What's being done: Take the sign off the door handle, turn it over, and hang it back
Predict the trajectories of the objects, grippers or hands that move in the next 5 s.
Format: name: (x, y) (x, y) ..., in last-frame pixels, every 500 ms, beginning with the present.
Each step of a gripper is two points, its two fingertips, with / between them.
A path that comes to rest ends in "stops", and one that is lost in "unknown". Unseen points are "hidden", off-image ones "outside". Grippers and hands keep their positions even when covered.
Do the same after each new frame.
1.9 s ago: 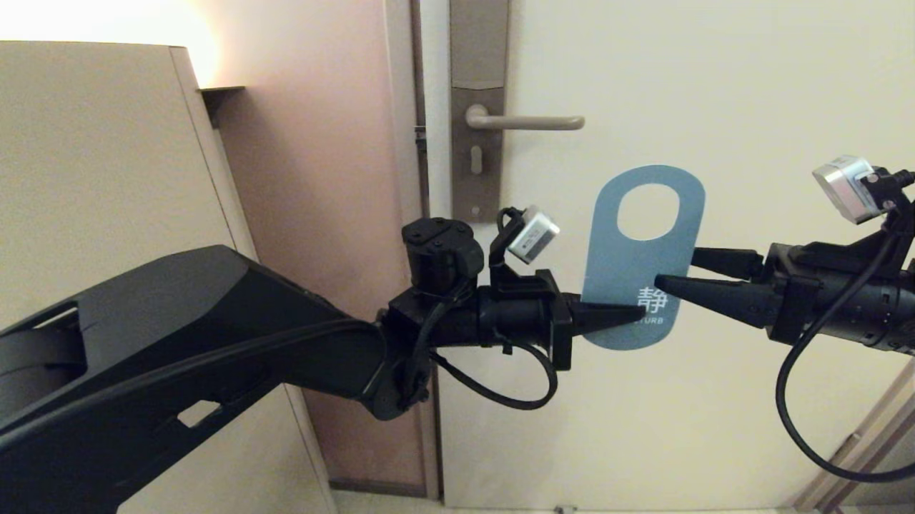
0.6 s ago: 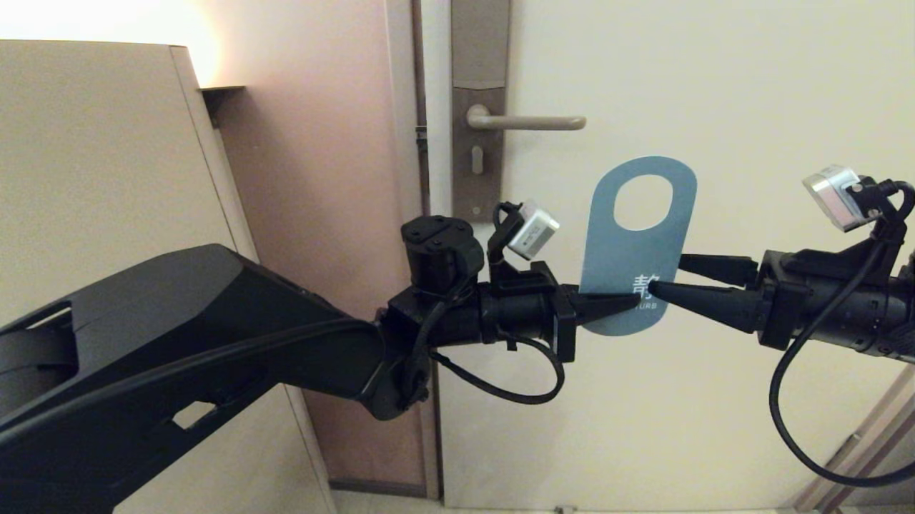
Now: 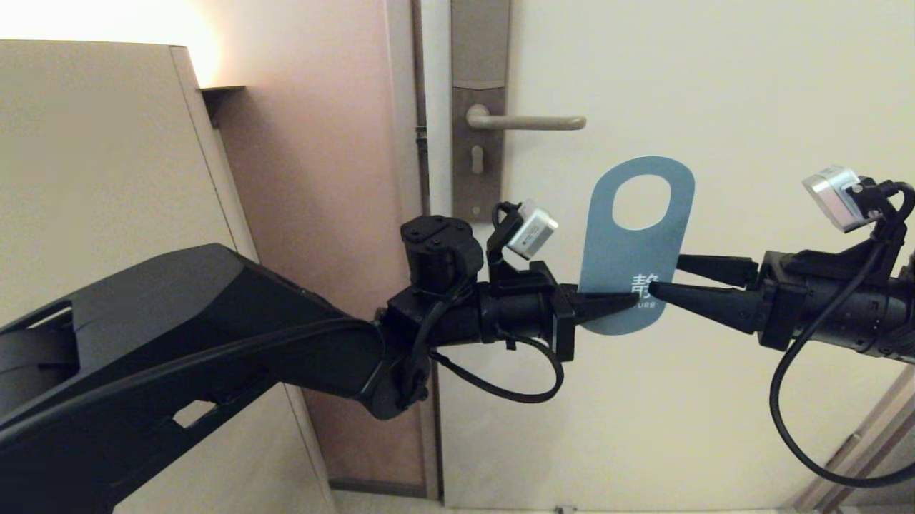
blue do-not-disturb door sign: (636, 246) (635, 243) (636, 240) (642, 238) (648, 237) (652, 240) (632, 244) (647, 274) (626, 243) stops
robot's left gripper: (630, 300)/(632, 301) (630, 298)/(631, 299) (630, 295)/(631, 296) (637, 293)/(638, 294) (639, 290)/(640, 291) (644, 293)/(645, 295) (651, 305)/(653, 306) (651, 296)/(653, 298) (644, 304)/(645, 305) stops
robot's right gripper: (652, 284)/(669, 256) (690, 281)/(713, 265) (711, 277)/(739, 266) (712, 277)/(740, 266) (712, 277)/(740, 266) (708, 273)/(734, 259) (680, 256)/(698, 232) (679, 283)/(698, 258) (722, 277)/(750, 268) (738, 275)/(767, 269) (723, 271)/(737, 251)

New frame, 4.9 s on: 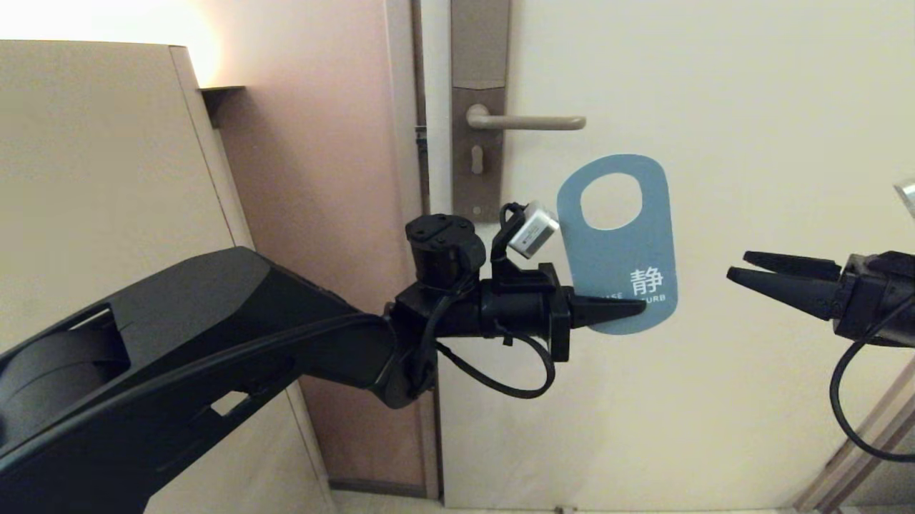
blue do-not-disturb door sign: (619, 244) (620, 247) (632, 246) (645, 246) (653, 239) (654, 233) (649, 234) (650, 240) (650, 247) (654, 249) (659, 251)
robot's left gripper: (637, 307)/(638, 309) (638, 309)/(639, 311) (660, 326)/(662, 328) (667, 317)/(668, 319) (669, 301)/(671, 303) (671, 313)/(672, 315) (667, 310)/(668, 312) (669, 313)/(670, 315) (669, 322)/(670, 324) (673, 324)/(673, 326) (676, 326)/(677, 327)
robot's right gripper: (729, 270)/(745, 253) (685, 284)/(687, 244) (687, 282)/(687, 240) (688, 283)/(688, 241) (688, 282)/(689, 240) (690, 283)/(692, 242) (685, 266)/(692, 229) (675, 264)/(681, 226) (665, 272)/(671, 232) stops

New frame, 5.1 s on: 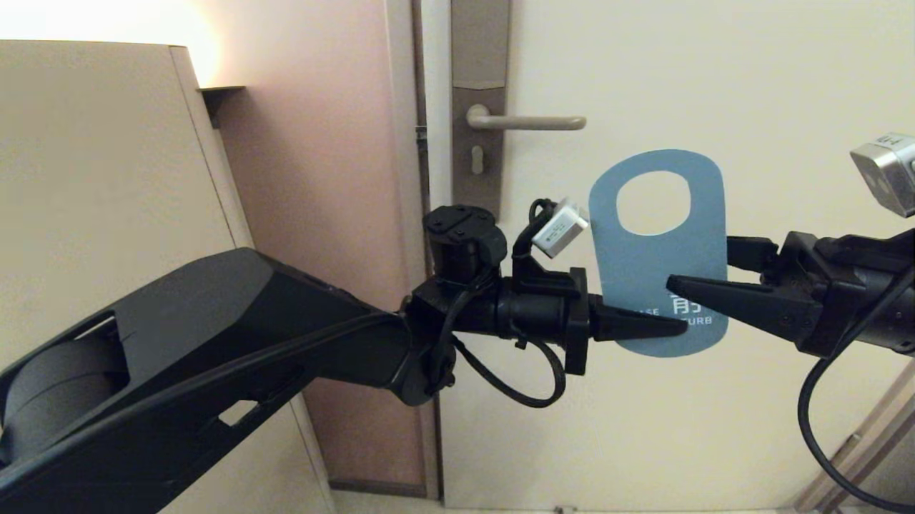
blue do-not-disturb door sign: (659, 251) (660, 253) (659, 253) (663, 254) (670, 255) (675, 251) (680, 249) (681, 249) (680, 248) (670, 251) (654, 256)
robot's left gripper: (676, 326)/(677, 328) (679, 328)/(680, 330) (677, 327)/(678, 329) (681, 329)/(682, 331) (689, 330)/(691, 333) (683, 316)/(684, 318) (683, 311)/(684, 313) (682, 312)/(683, 314) (673, 307)/(674, 309) (668, 312)/(670, 314) (666, 320)/(667, 322)
robot's right gripper: (669, 278)/(674, 237) (669, 279)/(674, 236) (664, 286)/(672, 235) (668, 272)/(671, 247) (676, 265)/(676, 264) (676, 266)/(676, 265) (675, 271)/(675, 269) (675, 270)/(675, 269) (673, 273)/(674, 272) (669, 268)/(670, 267) (664, 264)/(665, 262)

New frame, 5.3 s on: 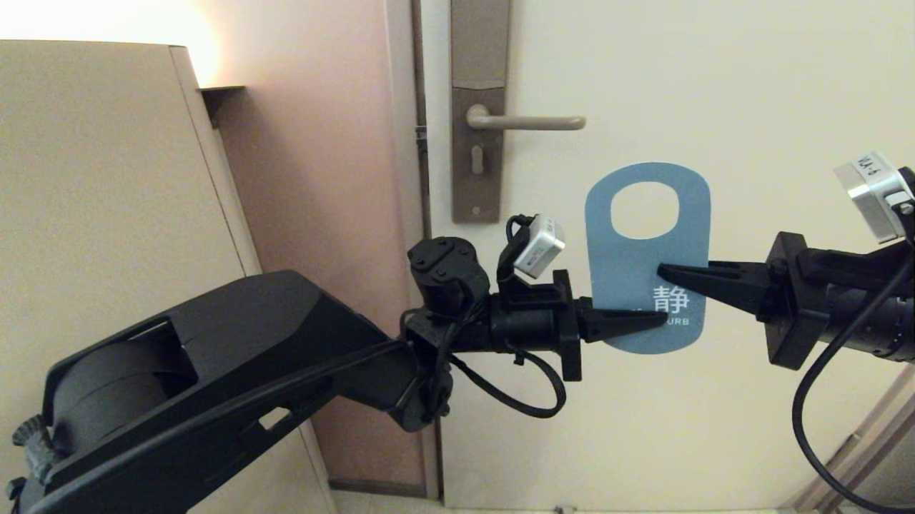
blue do-not-disturb door sign: (648, 257) (646, 258) (647, 255) (652, 265) (677, 264) (700, 258) (723, 250) (739, 253) (744, 258) stops
robot's left gripper: (664, 323)/(666, 325) (656, 307)/(676, 346) (633, 281)/(662, 336) (592, 283)/(620, 341) (586, 267)/(616, 330) (533, 264)/(567, 326) (457, 239)/(503, 295) (384, 226)/(444, 269) (324, 239)/(393, 275) (327, 239)/(397, 270) (283, 291)/(358, 314)
robot's right gripper: (664, 263)/(664, 262) (663, 265)/(664, 264) (666, 260)/(666, 259) (670, 260)/(671, 258) (690, 247)/(691, 246) (704, 239)/(704, 238) (733, 230)/(734, 229) (751, 231)/(753, 230) stops

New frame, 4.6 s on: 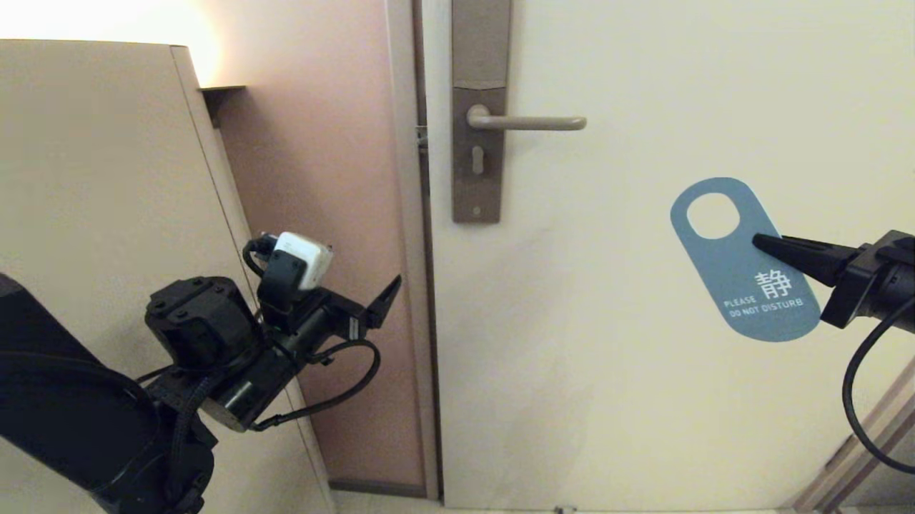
blue do-not-disturb door sign: (745, 260) (745, 257) (749, 253) (754, 255) (755, 259) (756, 261) (759, 264) stops
robot's left gripper: (328, 253)/(397, 284) (264, 305)/(342, 324) (216, 350)/(304, 362) (237, 353)/(299, 363) (235, 360)/(237, 360) (216, 354)/(218, 354) (196, 344)/(198, 344) (203, 349)/(206, 349) (228, 391)/(230, 391) (256, 398)/(258, 398) (256, 398)/(258, 398)
robot's right gripper: (755, 237)/(756, 236) (755, 235)/(756, 234) (759, 230)/(760, 230) (765, 233)/(767, 232) (765, 236)/(766, 236) (765, 237)/(766, 237) (768, 240)/(769, 239) (772, 243)/(773, 243) (773, 243)/(774, 242) (771, 243)/(772, 242) (765, 244)/(766, 244)

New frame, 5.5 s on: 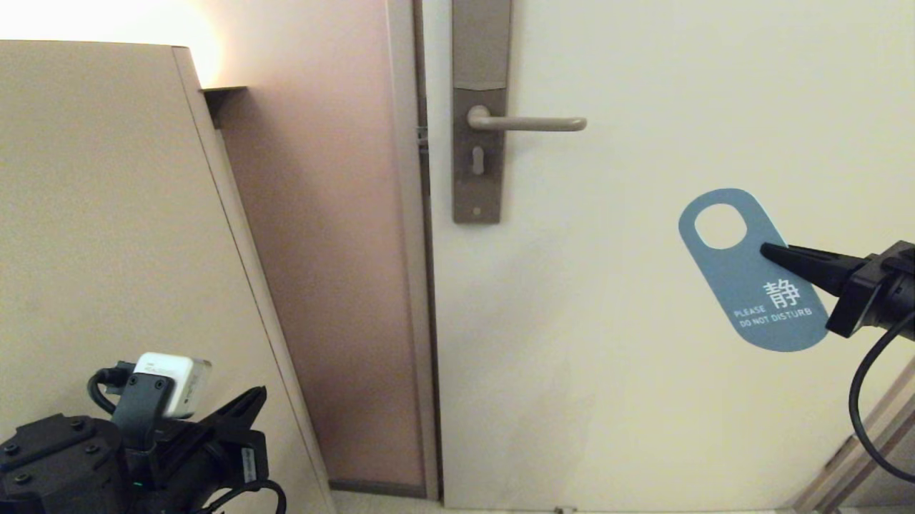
blue do-not-disturb door sign: (753, 270) (753, 270) (752, 270) (755, 271) (754, 271) (759, 268) (763, 268) (768, 263) (772, 260) stops
robot's left gripper: (255, 398)/(257, 398) (256, 398)/(258, 398) (256, 398)/(257, 398) (255, 395)/(257, 395) (227, 383)/(229, 383) (148, 393)/(150, 393) (29, 403)/(32, 403) outside outside outside outside
robot's right gripper: (763, 246)/(764, 245) (762, 246)/(763, 246) (762, 246)/(763, 246) (762, 247)/(763, 246) (763, 245)/(764, 245) (768, 244)/(769, 244) (773, 243)/(774, 243) (780, 239)/(781, 238) (784, 235)/(785, 235) stops

